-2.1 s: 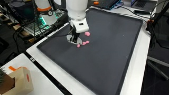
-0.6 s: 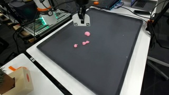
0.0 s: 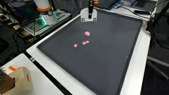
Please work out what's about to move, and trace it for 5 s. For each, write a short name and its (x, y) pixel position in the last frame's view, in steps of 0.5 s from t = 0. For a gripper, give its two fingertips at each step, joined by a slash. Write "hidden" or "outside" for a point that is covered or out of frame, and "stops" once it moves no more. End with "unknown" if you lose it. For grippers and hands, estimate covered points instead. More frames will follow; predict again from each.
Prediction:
white dough scraper with markers: (89, 15) (89, 15) (90, 16) (91, 17) (92, 19) (93, 21) (95, 21) (97, 20) (100, 20) (100, 21) (98, 26)
gripper: (90, 18)/(90, 18) (91, 19)/(91, 19) (91, 19)/(90, 19) (92, 19)/(91, 19) (93, 22)/(93, 22) (94, 24)/(94, 24) (95, 25)/(95, 25) (98, 23)/(98, 23) (100, 23)/(100, 23) (101, 24)/(101, 23) (101, 25)/(101, 25)

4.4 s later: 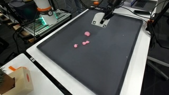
white dough scraper with markers: (101, 20) (98, 25) (96, 29) (94, 34) (92, 37) (90, 40) (86, 42) (81, 42) (78, 42) (76, 37) (75, 28)
gripper: (101, 24)/(101, 23) (101, 24)/(101, 24) (97, 31)/(97, 31) (93, 37)/(93, 36) (90, 40)/(91, 40) (90, 43)/(90, 42) (85, 45)/(86, 45) (79, 45)/(80, 45) (76, 44)/(76, 44) (75, 40)/(75, 39) (75, 30)/(75, 30)

